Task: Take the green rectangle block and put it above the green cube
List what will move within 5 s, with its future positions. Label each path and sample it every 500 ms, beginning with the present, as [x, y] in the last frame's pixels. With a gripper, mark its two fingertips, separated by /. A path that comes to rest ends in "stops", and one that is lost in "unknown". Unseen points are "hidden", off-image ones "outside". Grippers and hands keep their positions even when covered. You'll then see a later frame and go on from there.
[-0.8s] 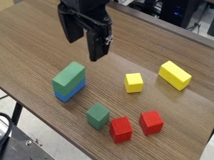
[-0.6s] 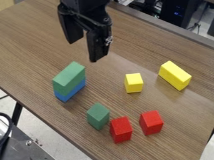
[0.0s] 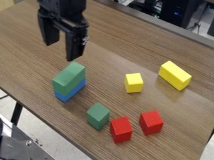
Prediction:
green rectangular block: [69, 78] [69, 78] [69, 78] [69, 78] [69, 78] [68, 76] [62, 62] [104, 50] [149, 40] [181, 39] [212, 77]
black robot gripper: [53, 42]/[73, 58] [55, 54]/[71, 68] [57, 57]/[76, 71] [59, 60]/[80, 74] [61, 66]/[82, 79] [63, 67]/[80, 79] [59, 54]/[76, 64] [102, 43]/[120, 55] [147, 33]/[165, 47] [178, 32]/[195, 46] outside

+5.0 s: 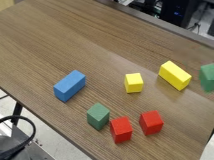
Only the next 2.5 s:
green rectangular block: [212, 77] [191, 79] [169, 82] [134, 74] [126, 80] [123, 89]
black robot gripper: outside outside [168, 75]/[184, 89] [133, 67]/[147, 80] [125, 74]/[137, 86] [124, 82]/[134, 95]

